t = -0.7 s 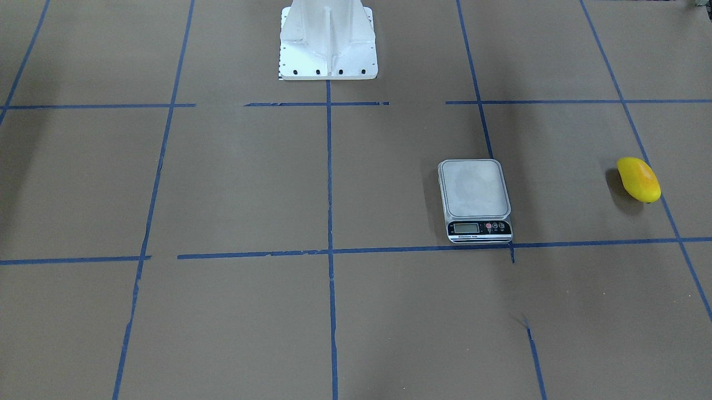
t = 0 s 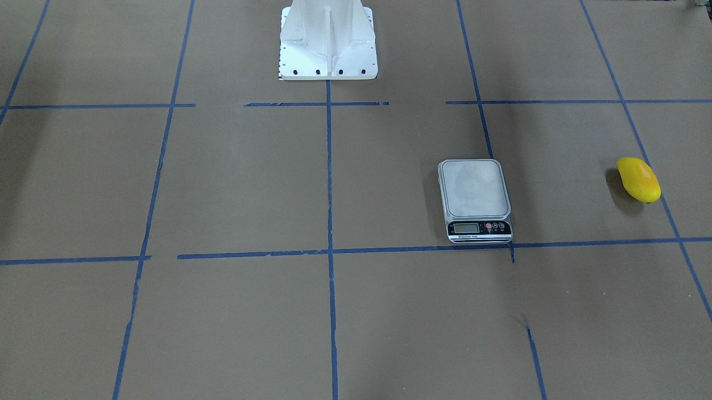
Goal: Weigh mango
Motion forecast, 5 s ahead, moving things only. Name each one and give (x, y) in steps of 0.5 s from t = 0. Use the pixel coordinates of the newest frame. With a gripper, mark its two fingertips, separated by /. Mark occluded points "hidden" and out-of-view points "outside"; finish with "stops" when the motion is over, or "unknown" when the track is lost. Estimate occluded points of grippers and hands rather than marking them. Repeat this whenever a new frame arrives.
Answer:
yellow mango: (639, 179) (639, 179) (639, 179) (639, 179) (639, 179) (639, 179) (636, 168) (596, 165) (524, 175) (489, 181) (486, 185)
robot's left gripper: outside outside (701, 160)/(665, 163) (676, 170)/(642, 172) (664, 179)/(629, 181) (655, 182)/(625, 183) (643, 168)/(619, 167) (637, 171)/(609, 172) (532, 179)/(508, 183) (492, 184)/(469, 188) (494, 193)/(470, 196)

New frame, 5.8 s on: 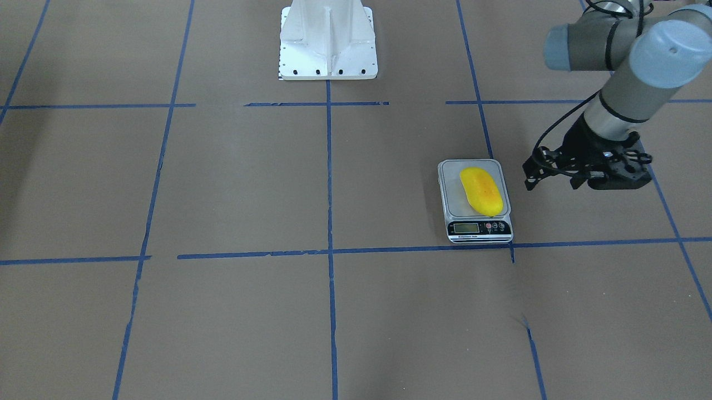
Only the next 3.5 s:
robot's left gripper: (572, 186)/(529, 187) outside/(672, 181) outside outside outside outside stops

